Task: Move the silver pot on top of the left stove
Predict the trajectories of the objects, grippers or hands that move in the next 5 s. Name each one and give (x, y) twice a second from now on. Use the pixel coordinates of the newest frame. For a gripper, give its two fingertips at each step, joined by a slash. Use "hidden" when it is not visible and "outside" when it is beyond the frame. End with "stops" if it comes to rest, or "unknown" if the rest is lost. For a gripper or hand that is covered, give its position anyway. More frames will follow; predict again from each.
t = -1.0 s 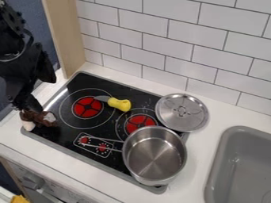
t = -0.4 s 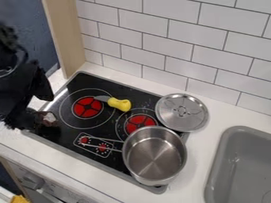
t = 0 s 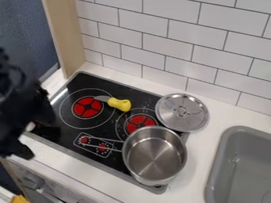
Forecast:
silver pot: (152, 155) (152, 155) (152, 155) (152, 155) (152, 155) (148, 153) (139, 142) (125, 88) (111, 58) (92, 63) (87, 70)
black robot gripper: (53, 121)/(36, 125) (83, 140)/(65, 147) (111, 152)/(92, 159) (133, 159)/(113, 166) (141, 166)/(124, 173) (140, 167)/(132, 172) (130, 156)/(126, 159) (118, 100)/(113, 103) (108, 68)/(104, 71) (91, 72)/(87, 75) (89, 79)/(84, 82)

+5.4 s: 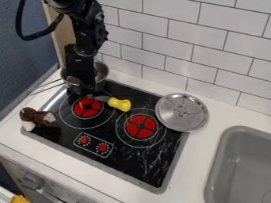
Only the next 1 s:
black robot gripper: (87, 85)/(82, 88) (87, 81)/(79, 86) (88, 76)/(76, 84)

